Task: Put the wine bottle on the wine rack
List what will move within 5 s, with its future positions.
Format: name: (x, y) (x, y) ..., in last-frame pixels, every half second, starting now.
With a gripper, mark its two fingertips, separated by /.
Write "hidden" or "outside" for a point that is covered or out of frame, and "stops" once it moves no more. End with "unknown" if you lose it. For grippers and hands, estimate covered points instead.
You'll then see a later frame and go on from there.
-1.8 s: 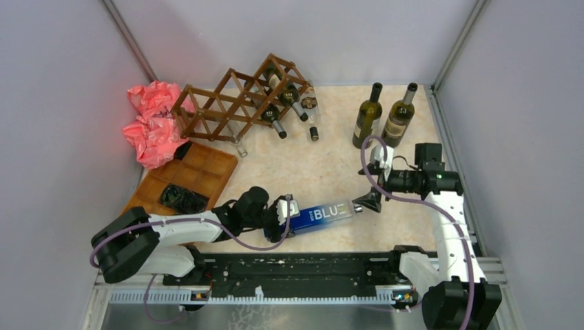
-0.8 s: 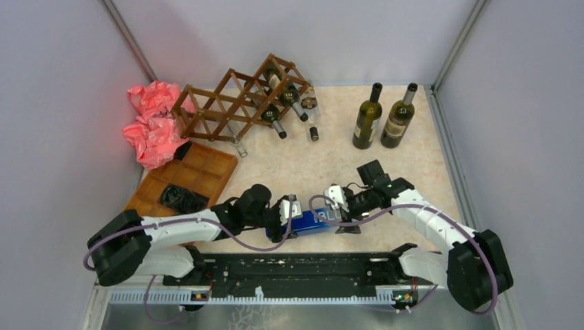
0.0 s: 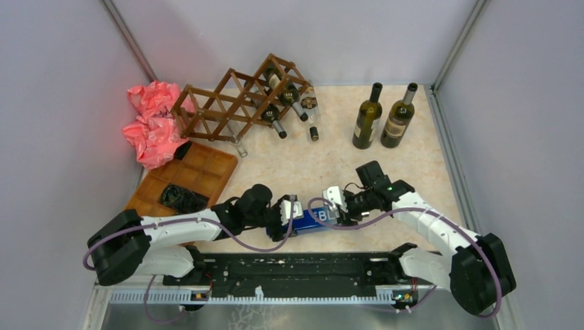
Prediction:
blue square glass bottle: (314, 219) (315, 216) (315, 213) (312, 203) (306, 184) (290, 158) (282, 146) (274, 135) (268, 128) (256, 120) (249, 113)
robot's left gripper: (295, 216)/(298, 234) (294, 193)/(303, 220) (284, 174)/(299, 200) (261, 140)/(282, 158) (250, 131)/(274, 146) (222, 105)/(250, 115) (217, 110)/(245, 121) (212, 109)/(241, 119) stops
robot's right gripper: (334, 226)/(331, 209) (336, 225)/(336, 209) (336, 224)/(337, 208) (332, 211)/(334, 196) (328, 197)/(331, 182) (306, 173)/(314, 162) (292, 159)/(303, 152) (281, 151)/(292, 147) (274, 141)/(286, 138) (260, 138)/(273, 137) (250, 130)/(263, 129)

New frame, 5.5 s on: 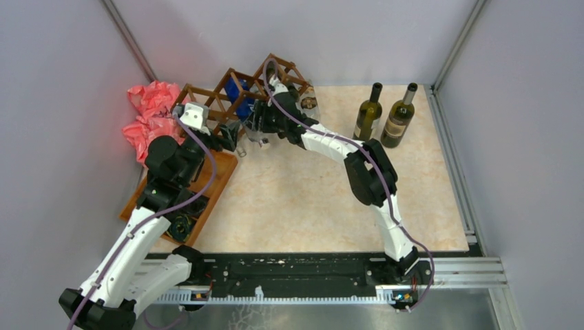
robot's left gripper: (208, 109)/(238, 120) (208, 110)/(238, 120) (206, 109)/(236, 120) (206, 109)/(236, 120) (210, 110)/(239, 121) (210, 76)/(232, 88) (196, 62)/(205, 66) (205, 73)/(214, 85) (241, 121)/(256, 132) (238, 124)/(254, 134) (239, 129)/(258, 141)
robot's right gripper: (245, 124)/(258, 124) (240, 115)/(257, 113) (242, 112)/(262, 105) (253, 122)/(272, 112) (268, 126)/(284, 109) (292, 130)/(308, 110) (313, 122)/(331, 103) (321, 120)/(340, 99) (350, 142)/(368, 115) (343, 157)/(356, 131) (347, 159)/(363, 134)

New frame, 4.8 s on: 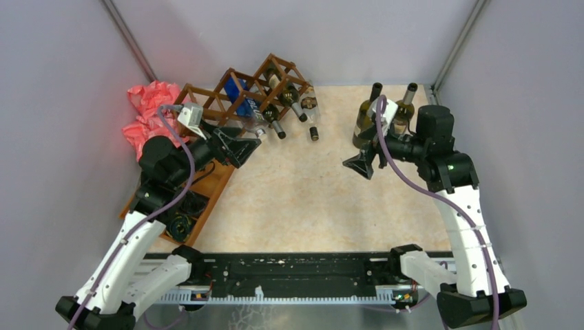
green wine bottle with white label: (368, 119) (368, 119) (368, 119) (368, 119) (368, 119) (368, 119) (357, 143) (339, 185) (329, 197) (325, 201) (325, 201)
robot's left gripper: (241, 129)/(259, 139) (236, 123)/(257, 139) (236, 129)/(257, 146) (233, 132)/(255, 149) (232, 132)/(255, 149) (233, 132)/(255, 148) (241, 135)/(261, 152) (259, 148)/(271, 167) (287, 179)/(296, 199) (281, 188)/(294, 203) (284, 193)/(297, 205)
robot's right gripper: (344, 161)/(358, 136) (360, 148)/(380, 127) (360, 143)/(378, 124) (369, 120)/(390, 109) (362, 103)/(382, 96) (367, 93)/(374, 91) (363, 108)/(370, 106) (348, 147)/(353, 146) (342, 158)/(345, 157) stops

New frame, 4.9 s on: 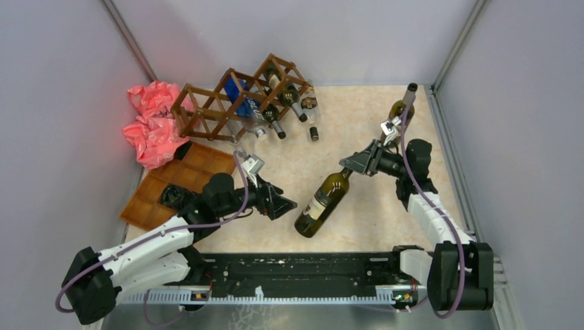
green wine bottle with white label: (325, 201) (325, 201) (326, 201) (326, 201) (326, 201) (328, 201) (328, 201) (327, 203) (322, 206) (314, 209) (311, 217)
robot's left gripper: (284, 192)/(297, 204) (285, 195)/(298, 206) (289, 200)/(303, 211) (299, 201)/(317, 215) (310, 203)/(326, 221) (316, 207)/(330, 224) (319, 209)/(332, 224) (314, 211)/(327, 227) (309, 210)/(322, 226) (300, 211)/(312, 228) (292, 216)/(304, 233)

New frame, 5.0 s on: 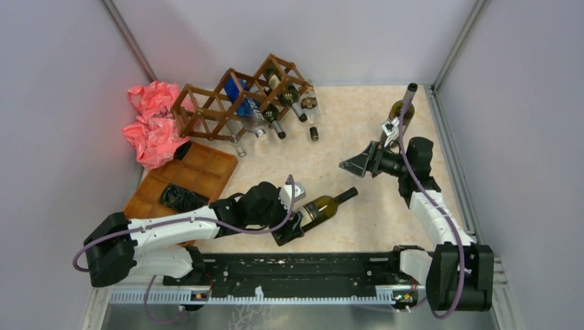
robot's left gripper: (292, 216)/(304, 233) (291, 217)/(302, 235) (290, 218)/(298, 237) (290, 216)/(297, 237) (289, 216)/(296, 237) (289, 216)/(296, 236) (289, 216)/(297, 237) (289, 215)/(297, 236) (287, 204)/(299, 228) (280, 185)/(296, 207) (259, 146)/(280, 157)
robot's right gripper: (340, 163)/(350, 161) (341, 172)/(351, 161) (343, 208)/(340, 181) (339, 223)/(332, 206) (334, 219)/(331, 210) (335, 218)/(332, 210) (336, 218)/(334, 210) (337, 217)/(334, 209) (339, 218)/(337, 210) (340, 216)/(339, 209) (340, 213)/(339, 205)

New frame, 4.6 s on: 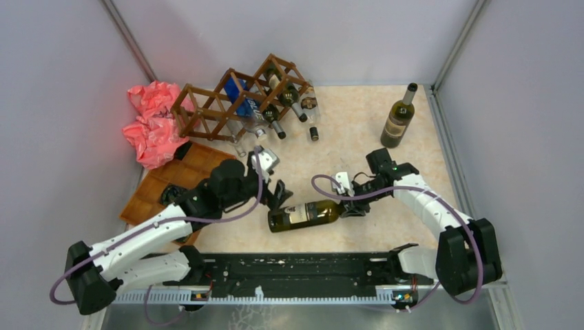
blue square glass bottle: (243, 101) (243, 101) (243, 101) (244, 101) (245, 103) (247, 106) (253, 111) (256, 112) stops
green wine bottle with white label: (310, 215) (310, 214) (310, 212) (309, 211) (309, 211) (309, 211) (309, 211) (309, 209) (308, 207) (308, 205) (300, 207)
wooden lattice wine rack: (240, 102) (240, 102) (240, 102) (240, 102) (240, 101) (242, 104) (248, 107) (252, 109) stops
dark wine bottle with cream label: (286, 92) (286, 92) (286, 92) (286, 92) (286, 94) (288, 97) (294, 101) (298, 103) stops
dark wine bottle with grey neck: (267, 109) (267, 109) (267, 109) (267, 110) (267, 111) (269, 114) (275, 117) (279, 119) stops
clear glass bottle: (227, 129) (227, 129) (227, 129) (227, 129) (225, 129) (227, 130) (233, 134) (237, 137) stops
robot's left gripper: (274, 173)/(292, 192) (252, 132)/(273, 141) (228, 100)/(250, 102) (230, 94)/(246, 89) (243, 90)/(249, 87) (246, 92)/(251, 88) (253, 95)/(256, 91) (261, 99)/(264, 95) (256, 100)/(266, 86) (239, 93)/(256, 84) (225, 113)/(246, 119)

